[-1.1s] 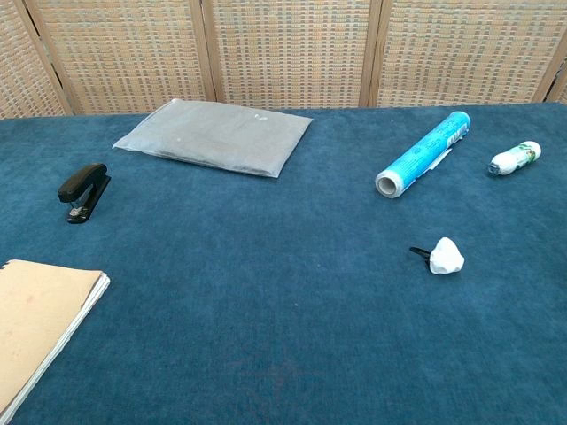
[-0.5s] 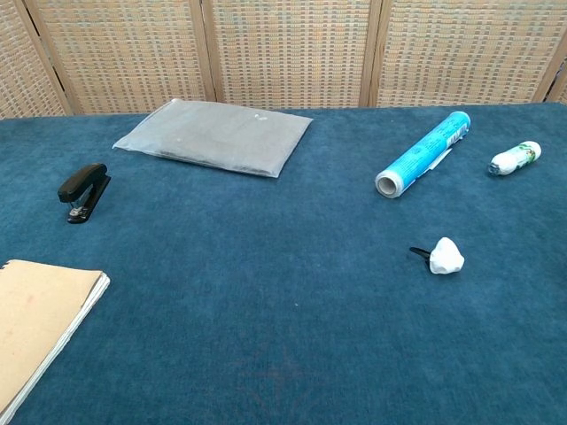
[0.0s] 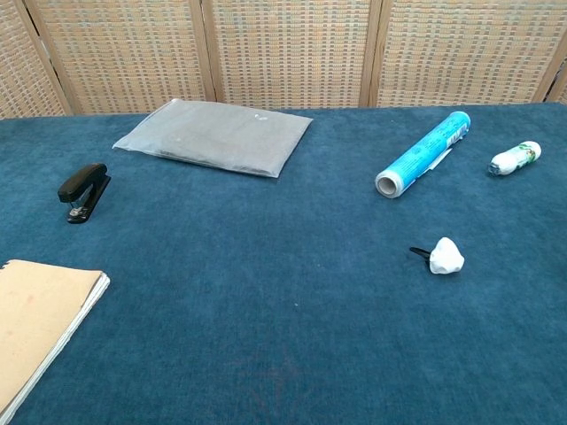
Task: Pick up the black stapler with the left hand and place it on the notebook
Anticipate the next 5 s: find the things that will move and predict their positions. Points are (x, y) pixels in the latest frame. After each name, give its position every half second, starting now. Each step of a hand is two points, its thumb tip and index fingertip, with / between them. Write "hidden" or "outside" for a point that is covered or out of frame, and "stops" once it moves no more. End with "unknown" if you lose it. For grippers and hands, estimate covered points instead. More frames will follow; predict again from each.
black stapler: (85, 191) (85, 191) (85, 191) (85, 191) (85, 191) (84, 192) (84, 189) (83, 177) (62, 196) (35, 243) (12, 318)
left robot hand: outside outside (0, 142)/(27, 103) (17, 162)/(58, 122) (46, 197)/(111, 155) (60, 207)/(110, 177) (75, 203)/(97, 189) (83, 189)/(100, 180) (55, 210)/(76, 199) (14, 256)/(43, 242) (2, 330)/(9, 325)

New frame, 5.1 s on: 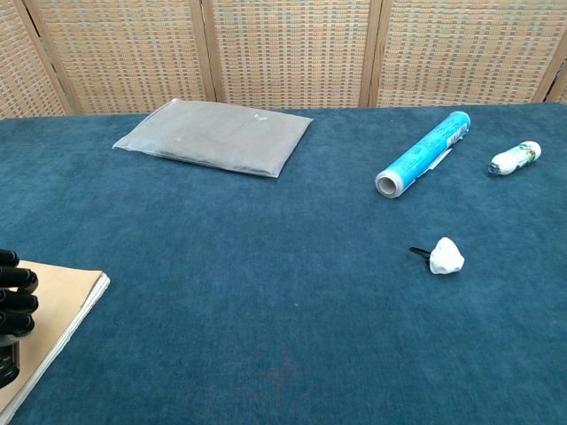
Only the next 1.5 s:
black stapler: (7, 333) hidden hidden (0, 309)
left robot hand: (0, 345)/(3, 342) (0, 347)/(3, 339) (0, 333)/(18, 315) (0, 301)/(21, 267)

